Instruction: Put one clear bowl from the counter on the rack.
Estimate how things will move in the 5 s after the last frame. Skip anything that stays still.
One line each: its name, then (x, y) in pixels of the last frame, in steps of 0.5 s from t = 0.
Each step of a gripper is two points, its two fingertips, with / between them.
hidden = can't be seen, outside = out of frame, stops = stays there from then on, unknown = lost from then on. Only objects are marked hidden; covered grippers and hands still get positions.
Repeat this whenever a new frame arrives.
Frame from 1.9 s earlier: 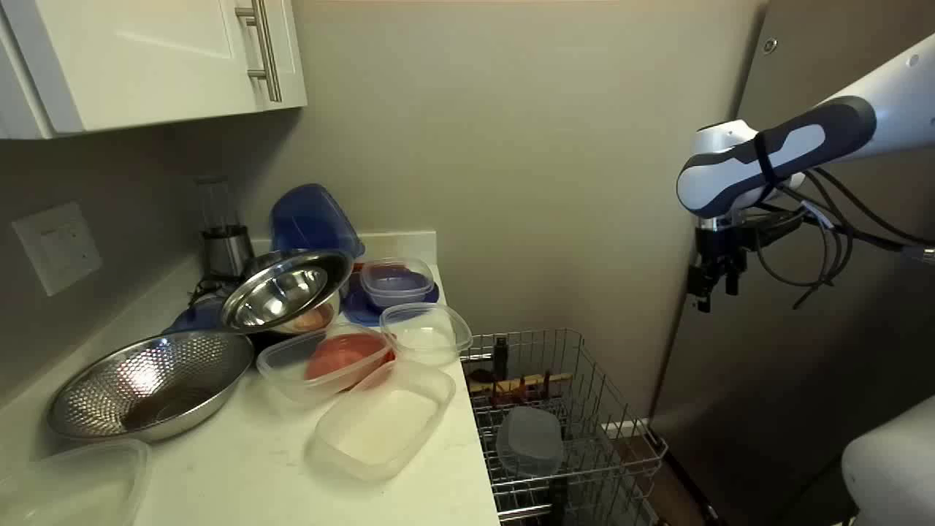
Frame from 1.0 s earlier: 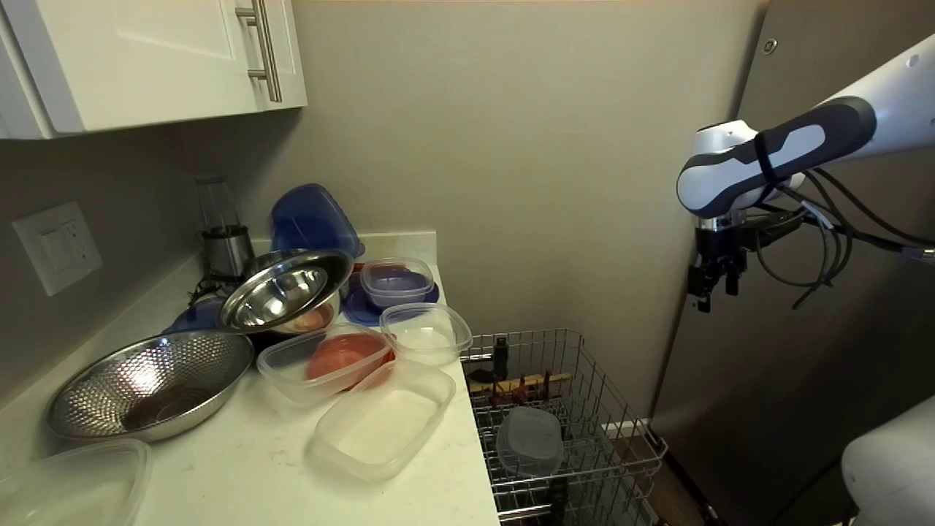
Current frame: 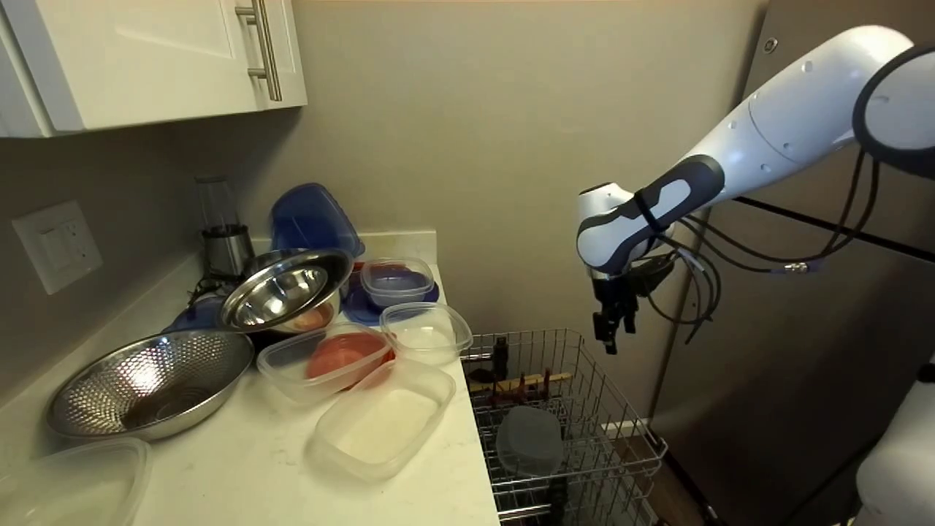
gripper: (631, 333)/(613, 353) (585, 340)/(558, 348) (555, 326)/(525, 319) (520, 300)/(493, 289) (492, 294)/(466, 283) (492, 293)/(466, 282) (483, 296)/(458, 284) (472, 297)/(449, 282) (450, 300)/(428, 284) (440, 283)/(418, 266) (439, 286)/(417, 271)

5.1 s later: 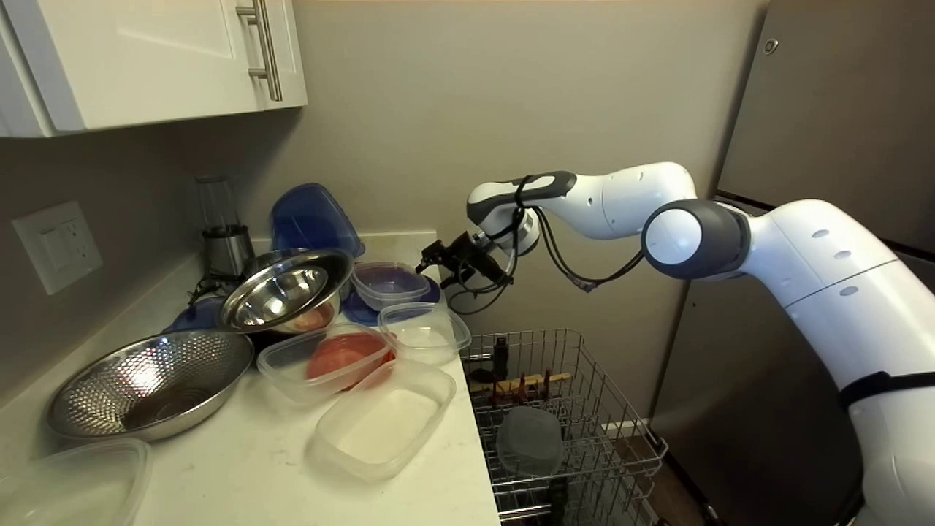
clear plastic bowl: (390, 285) (397, 288) (397, 288) (393, 288) (399, 283) (399, 271) (418, 246) (458, 250) (504, 263) (538, 295) (571, 326)
gripper: (440, 287)/(418, 272) (441, 289)/(418, 276) (440, 293)/(418, 283) (432, 286)/(421, 283) (430, 282)/(429, 281) (431, 271)/(430, 270) (451, 234)/(449, 234) (488, 230)/(486, 231) (534, 227)/(532, 228) (578, 257)/(577, 258) (601, 296)/(600, 298)

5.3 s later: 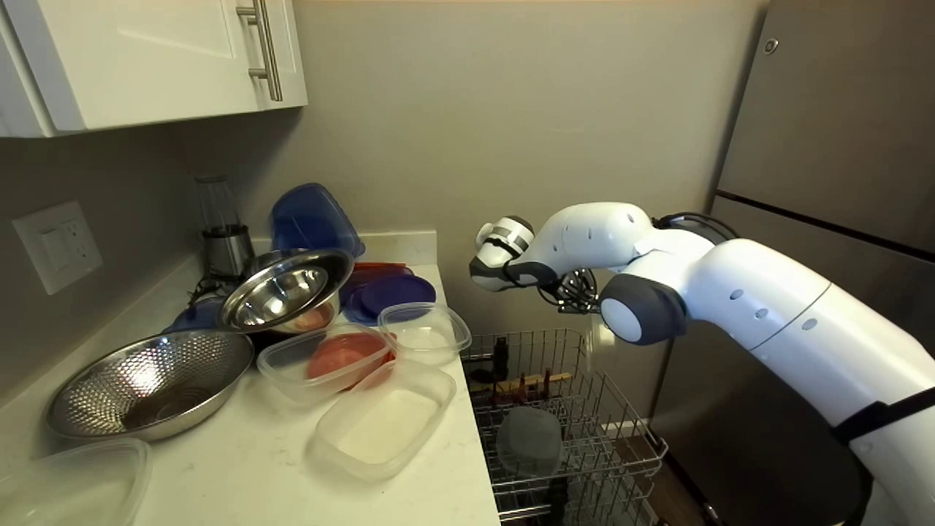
clear plastic bowl: (589, 343) (590, 349) (590, 349) (588, 354) (584, 359) (580, 365) (595, 377) (611, 389) (623, 397) stops
gripper: (604, 307)/(603, 308) (605, 312)/(604, 314) (605, 312)/(604, 314) (610, 324)/(608, 325) (600, 336)/(598, 337) (602, 344)/(600, 345) (619, 354)/(617, 355) (636, 369)/(634, 371) (645, 369)/(643, 370) stops

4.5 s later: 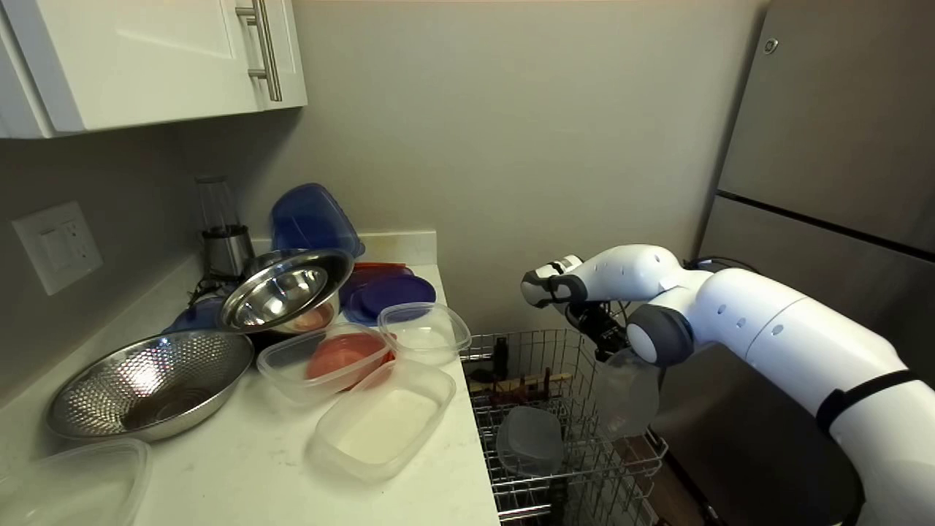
clear plastic bowl: (625, 394) (625, 395) (626, 402) (627, 422) (623, 422) (606, 407) (603, 416) (603, 431) (603, 440) (603, 447) (601, 452)
gripper: (647, 368)/(645, 369) (647, 369)/(645, 370) (647, 373)/(645, 374) (648, 396)/(646, 397) (643, 398)/(641, 399) (630, 382)/(627, 383) (627, 402)/(625, 403) (632, 415)/(629, 416) (631, 422)/(629, 423) (630, 428)/(627, 429) (629, 427)/(619, 430)

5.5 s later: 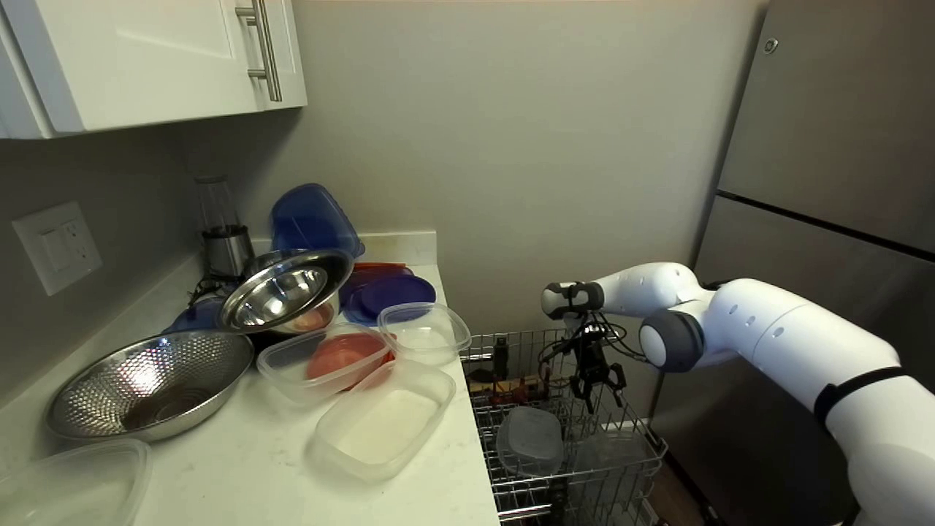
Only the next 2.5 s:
gripper: (620, 408)/(595, 414) (617, 398)/(586, 404) (606, 395)/(575, 401) (603, 387)/(570, 397) (611, 388)/(577, 398) (614, 388)/(579, 398)

